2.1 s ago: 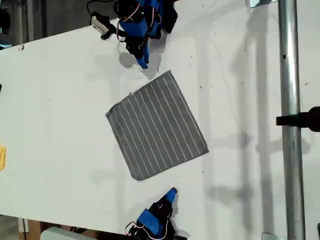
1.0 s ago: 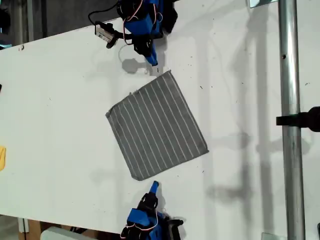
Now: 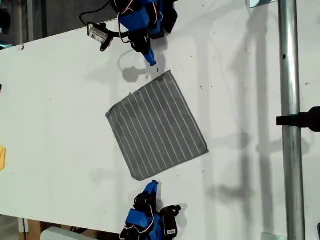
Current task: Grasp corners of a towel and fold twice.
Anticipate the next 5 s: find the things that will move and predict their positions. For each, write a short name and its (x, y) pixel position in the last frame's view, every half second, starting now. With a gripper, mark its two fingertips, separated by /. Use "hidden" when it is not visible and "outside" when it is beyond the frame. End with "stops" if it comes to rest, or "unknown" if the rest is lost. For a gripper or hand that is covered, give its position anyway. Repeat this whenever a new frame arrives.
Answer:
robot's left gripper: (153, 180)/(153, 180) (162, 171)/(162, 172) (176, 166)/(176, 166) (176, 167)/(176, 167) (172, 167)/(172, 168) (173, 167)/(173, 167) (171, 166)/(171, 166) (173, 154)/(173, 154) (182, 143)/(176, 152) (195, 141)/(189, 149) (195, 144)/(194, 147)
robot's right gripper: (152, 62)/(152, 62) (146, 68)/(146, 68) (143, 71)/(148, 77) (154, 72)/(165, 85) (160, 70)/(171, 81) (160, 73)/(167, 81) (159, 75)/(160, 75) stops

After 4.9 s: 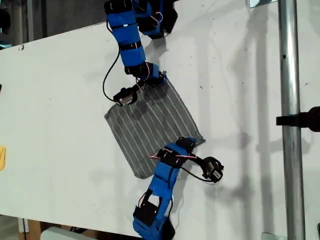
grey striped towel: (154, 125) (153, 126) (151, 128) (151, 131) (152, 134) (153, 135) (150, 135) (149, 134) (159, 135) (156, 137) (147, 137)
robot's left gripper: (195, 143)/(194, 146) (194, 147)/(194, 148) (191, 158)/(191, 158) (188, 163)/(188, 164) (183, 170)/(176, 182) (190, 163)/(184, 176) (192, 158)/(191, 162) (191, 158)/(191, 159) (200, 173)/(200, 174) (185, 173)/(185, 173) (146, 168)/(146, 168)
robot's right gripper: (159, 75)/(159, 75) (159, 76)/(160, 76) (161, 76)/(161, 76) (166, 84)/(166, 85) (166, 85)/(166, 85) (166, 85)/(166, 85) (166, 84)/(166, 85) (168, 83)/(168, 83) (171, 81)/(171, 81) (157, 87)/(157, 87) (127, 102)/(128, 103)

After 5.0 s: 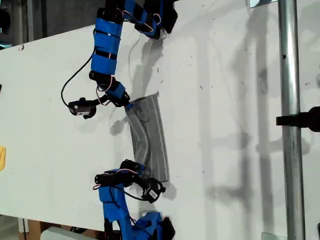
grey striped towel: (147, 137) (130, 141) (135, 141) (137, 140) (137, 139) (137, 137) (137, 137) (137, 137) (137, 137) (137, 137) (141, 122)
robot's left gripper: (146, 168)/(146, 168) (124, 172)/(124, 172) (140, 174)/(140, 174) (152, 175)/(151, 177) (147, 181)/(142, 196) (147, 195)/(146, 208) (168, 198)/(168, 199) (177, 190)/(177, 190) stops
robot's right gripper: (127, 102)/(128, 103) (102, 104)/(102, 104) (123, 101)/(123, 101) (131, 101)/(131, 101) (134, 95)/(137, 102) (130, 72)/(133, 86) (153, 47)/(152, 63) (148, 51)/(146, 71) (133, 80)/(132, 98) (136, 96)/(137, 112) (137, 87)/(137, 87)

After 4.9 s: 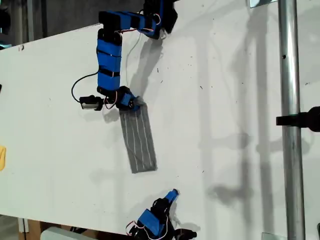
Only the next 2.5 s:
grey striped towel: (138, 134) (150, 89) (152, 95) (153, 101) stops
robot's right gripper: (135, 97)/(135, 98) (144, 48)/(144, 48) (151, 84)/(151, 85) (135, 106)/(136, 121) (120, 80)/(120, 81) (148, 61)/(146, 65)

